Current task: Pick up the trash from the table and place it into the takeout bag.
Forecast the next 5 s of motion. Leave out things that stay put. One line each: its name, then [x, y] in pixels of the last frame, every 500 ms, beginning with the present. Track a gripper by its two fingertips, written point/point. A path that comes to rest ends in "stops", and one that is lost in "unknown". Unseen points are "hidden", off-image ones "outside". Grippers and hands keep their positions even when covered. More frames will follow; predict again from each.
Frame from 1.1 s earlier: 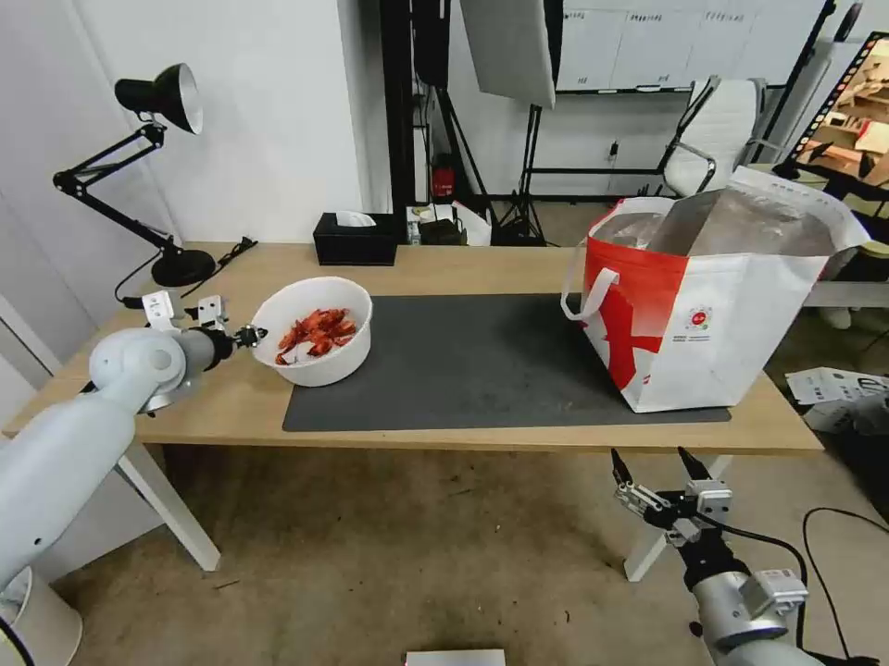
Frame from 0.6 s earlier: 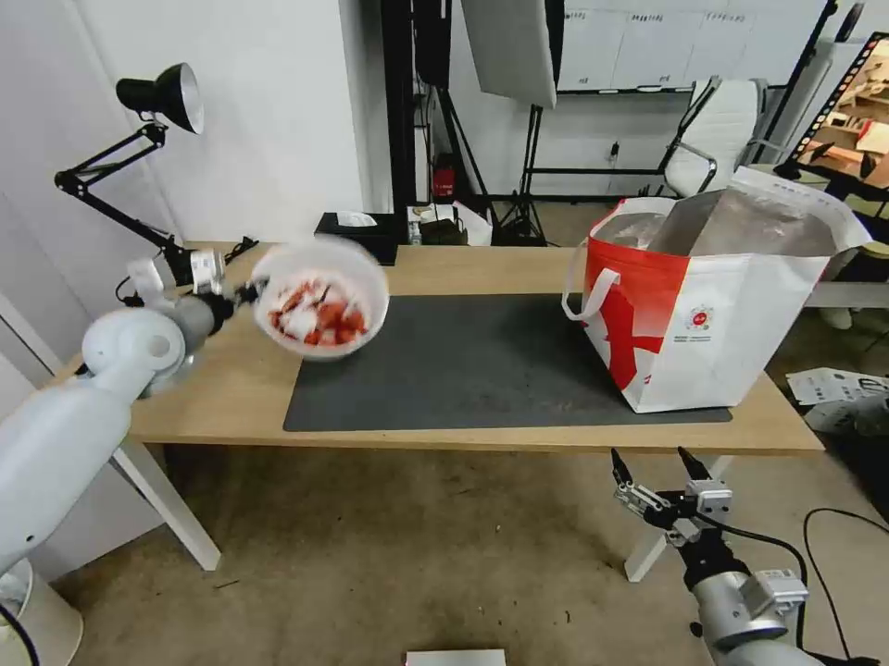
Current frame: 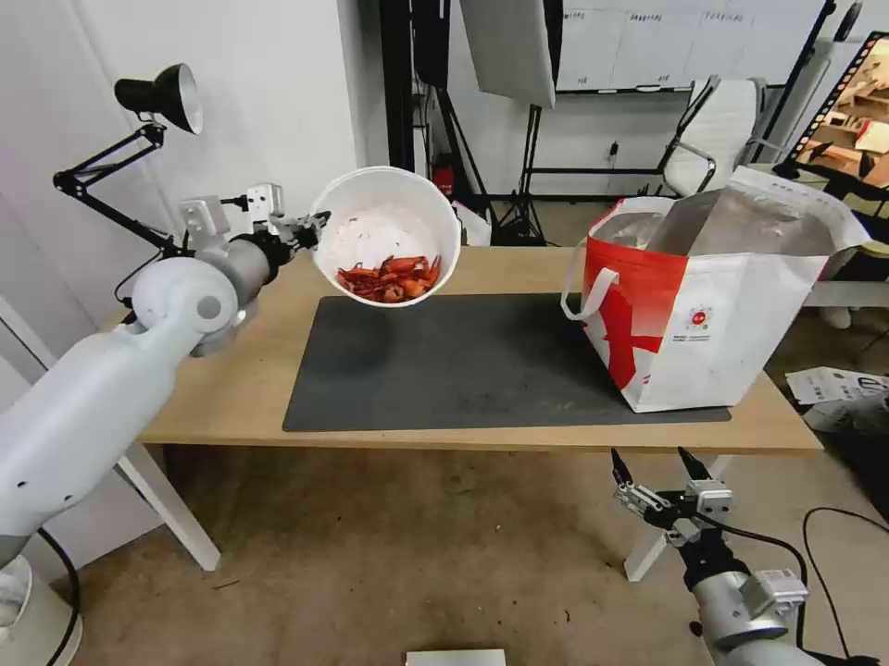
white plastic bowl with crayfish shells: [386, 237] [499, 172] [660, 148] [686, 173] [690, 233] [679, 279] hidden hidden hidden hidden hidden
robot's left gripper: [329, 211]/[329, 211] [441, 141]/[442, 141] [590, 116]/[590, 116] [625, 130]/[626, 130] [639, 194]/[639, 194] [634, 244]/[634, 244] [628, 245]/[651, 254] [631, 191]/[696, 207] [547, 168]/[615, 182] [366, 253]/[432, 264] [272, 379]/[345, 389]

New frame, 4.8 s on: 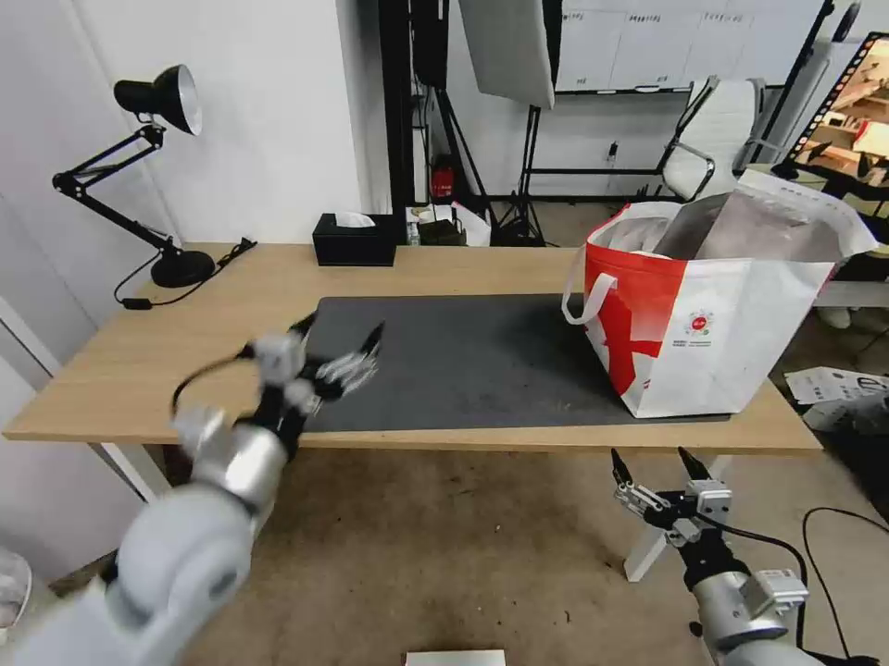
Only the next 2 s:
robot's left gripper: [312, 316]/[381, 327] [273, 421]/[347, 427] [272, 448]/[346, 451] stops

